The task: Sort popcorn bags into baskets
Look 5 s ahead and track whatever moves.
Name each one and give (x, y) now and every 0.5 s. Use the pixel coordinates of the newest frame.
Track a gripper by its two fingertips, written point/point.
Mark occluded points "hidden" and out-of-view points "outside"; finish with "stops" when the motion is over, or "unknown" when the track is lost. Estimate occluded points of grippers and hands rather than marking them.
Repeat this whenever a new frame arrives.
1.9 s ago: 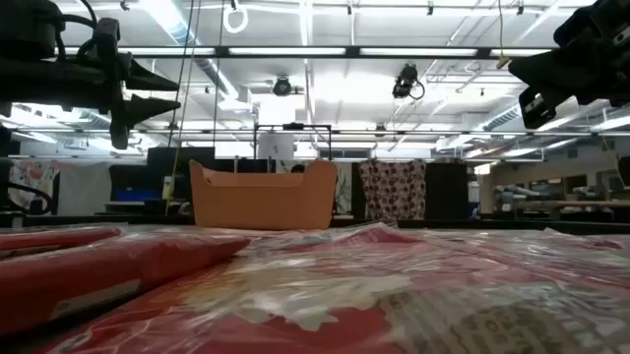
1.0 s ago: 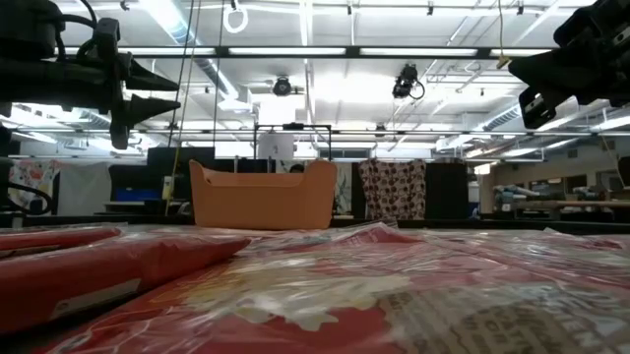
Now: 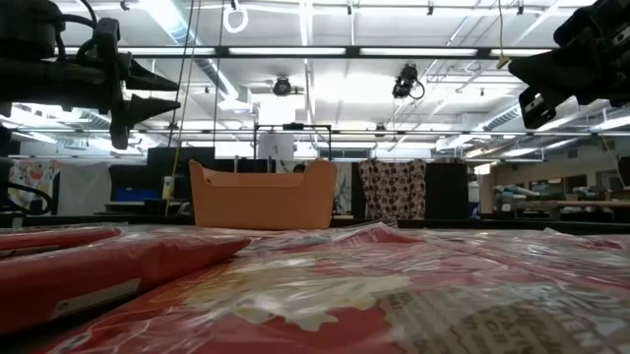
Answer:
robot's left gripper: (182, 107)/(182, 91) (181, 108)/(182, 92) (181, 98)/(181, 79) (179, 11)/outside (248, 9)/outside outside (340, 13)/outside (349, 9)/outside outside (382, 1)/outside (345, 97)/(355, 63)
robot's right gripper: (510, 67)/(508, 69) (510, 67)/(508, 69) (510, 67)/(508, 69) (486, 72)/(486, 73) (518, 14)/(517, 16) (516, 25)/(516, 27) (503, 17)/(502, 19) (489, 7)/(489, 10) (475, 11)/(475, 13) (476, 24)/(475, 26) (477, 35)/(476, 36)

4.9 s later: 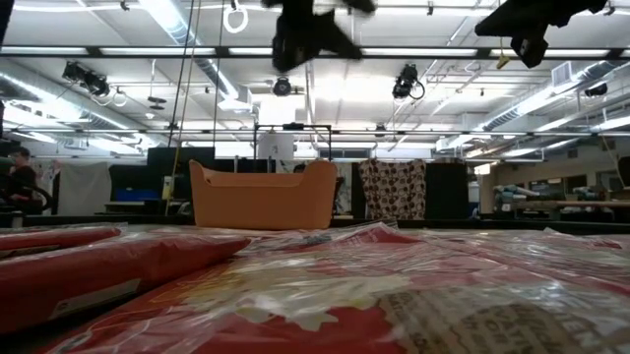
red popcorn bag: (268, 237) (268, 237) (267, 237) (266, 237) (266, 237) (248, 235) (251, 228) (254, 220) (258, 229) (261, 235) (261, 235)
robot's left gripper: (361, 61)/(372, 20) (258, 155)/(258, 136) (223, 204)/(214, 191) (209, 227)/(199, 222) (210, 230)/(197, 229) (181, 245)/(172, 245) (177, 220)/(177, 220) (223, 203)/(223, 203) (243, 207)/(241, 205) (229, 208)/(223, 208) (230, 227)/(226, 225)
robot's right gripper: (476, 33)/(476, 34) (476, 33)/(475, 35) (474, 30)/(474, 32) (472, 32)/(472, 34) (472, 33)/(472, 34) (472, 32)/(472, 34) (472, 32)/(472, 34) (472, 32)/(471, 34) (471, 32)/(471, 34) (470, 34)/(470, 35) (463, 32)/(463, 33)

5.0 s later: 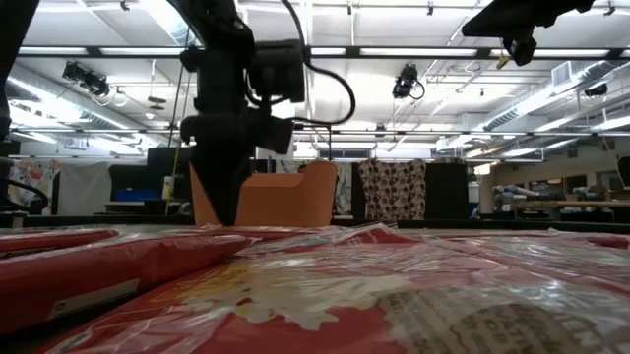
red popcorn bag: (261, 235) (263, 234) (266, 234) (268, 227) (269, 198) (269, 168) (263, 167) (252, 193) hidden hidden hidden
robot's left gripper: (230, 227)/(226, 225) (227, 238)/(221, 233) (215, 255)/(209, 253) (205, 238)/(204, 238) (220, 152)/(220, 152) (245, 109)/(244, 109) (254, 161)/(254, 161) (260, 170)/(255, 172) (276, 108)/(270, 92) (184, 59)/(160, 22) (92, 155)/(64, 134)
robot's right gripper: (463, 32)/(463, 33) (461, 35)/(461, 37) (462, 33)/(462, 34) (462, 32)/(462, 34) (461, 30)/(461, 32) (459, 30)/(459, 32) (453, 40)/(454, 41) (453, 41)/(454, 42) (453, 40)/(454, 41) (455, 34)/(455, 36) (456, 29)/(456, 30)

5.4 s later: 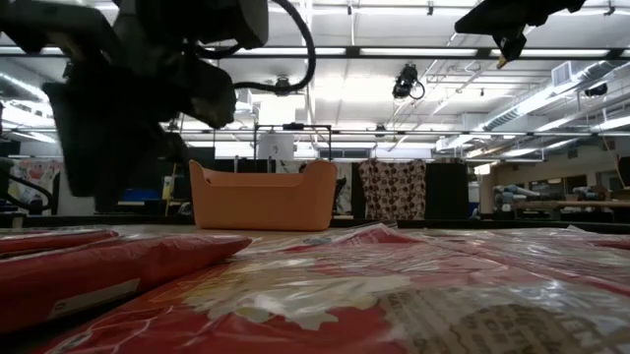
red popcorn bag: (49, 241) (49, 241) (44, 243) (33, 240) (70, 214) (159, 183) (264, 148) (284, 135) (280, 163) (260, 184) hidden
robot's left gripper: (104, 212)/(83, 201) (121, 238)/(84, 219) (94, 252)/(49, 238) (67, 249)/(65, 248) (117, 181)/(117, 180) (218, 126)/(218, 126) (270, 92)/(270, 92) (284, 87)/(284, 87) (279, 133)/(279, 133) (254, 160)/(256, 160) (281, 116)/(286, 106)

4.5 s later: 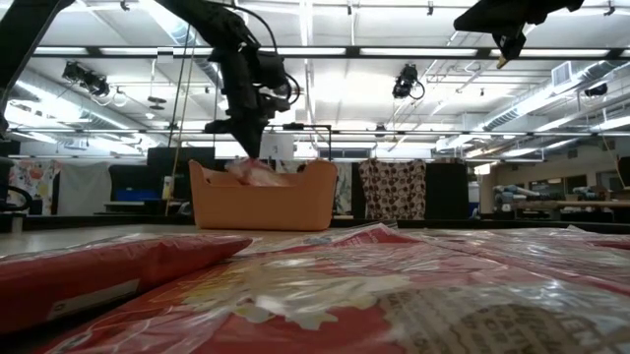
red popcorn bag: hidden hidden hidden hidden hidden hidden (32, 244) (47, 238) (47, 238) (50, 239) (63, 238)
robot's left gripper: (254, 160)/(256, 160) (281, 116)/(286, 106) (197, 94)/(195, 73) outside outside outside (90, 207)/(92, 205) (61, 186)/(67, 181) outside/(40, 212) (14, 237)/(57, 224) (22, 252)/(52, 243)

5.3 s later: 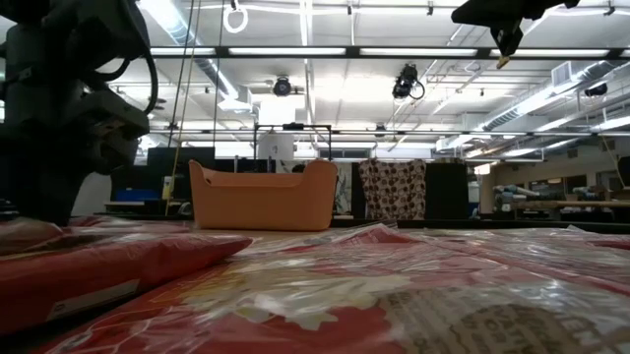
red popcorn bag: (77, 235) (133, 190) (209, 129) (251, 102) (266, 123) (263, 164) (258, 198) hidden hidden hidden hidden
red popcorn bag: (98, 274) (97, 275) (96, 275) (96, 275) (96, 275) (96, 275) (96, 275) (96, 275) (96, 275) (96, 275) (103, 255)
robot's left gripper: (48, 246)/(51, 245) (95, 199)/(97, 198) (200, 115)/(202, 115) (240, 86)/(241, 85) (261, 118)/(262, 118) (265, 155)/(265, 155) (275, 168)/(272, 170) (280, 132)/(274, 121) (238, 115)/(228, 87) (106, 115)/(50, 44) (134, 254)/(116, 251)
robot's right gripper: (453, 17)/(452, 19) (452, 17)/(452, 19) (452, 16)/(451, 17) (449, 21)/(449, 22) (436, 36)/(436, 38) (435, 44)/(435, 46) (434, 44)/(435, 45) (434, 41)/(434, 42) (436, 31)/(436, 32) (438, 25)/(438, 27) (439, 23)/(439, 25)

